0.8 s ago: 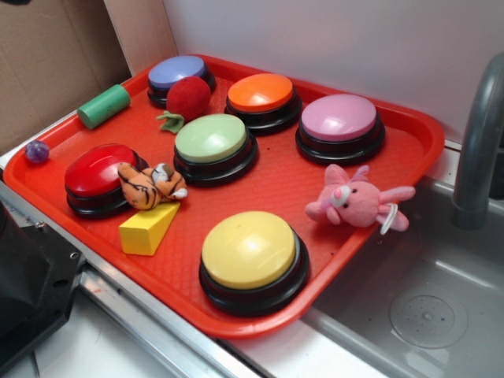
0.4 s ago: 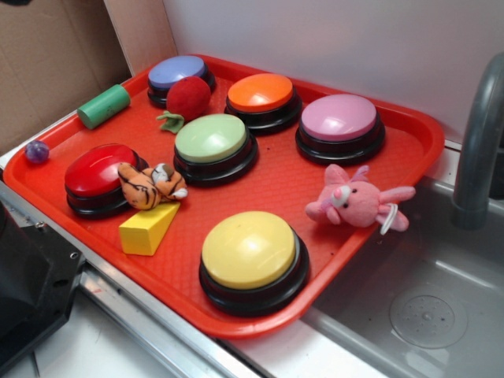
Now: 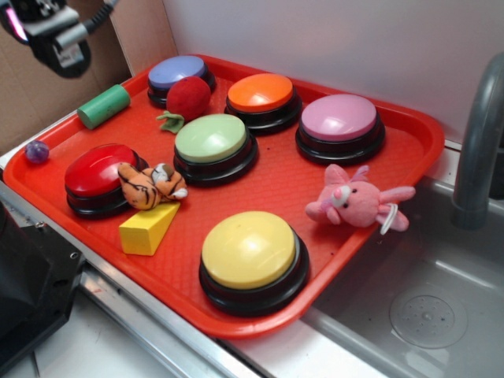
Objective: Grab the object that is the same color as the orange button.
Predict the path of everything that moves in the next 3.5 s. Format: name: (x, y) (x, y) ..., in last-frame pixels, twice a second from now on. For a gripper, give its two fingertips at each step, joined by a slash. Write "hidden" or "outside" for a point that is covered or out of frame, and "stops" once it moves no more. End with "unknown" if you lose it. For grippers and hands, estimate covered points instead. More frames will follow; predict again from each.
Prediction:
orange plush tiger: (150, 186) (150, 186) (150, 186) (150, 186) (150, 186) (149, 170) (148, 144) (146, 117)
robot's right gripper: (42, 39)/(78, 60) (117, 93)/(148, 124) (143, 125)/(171, 162) (159, 152)/(183, 190) (165, 163)/(187, 202) (160, 170)/(178, 200) (153, 162)/(168, 181) (157, 102)/(174, 111)

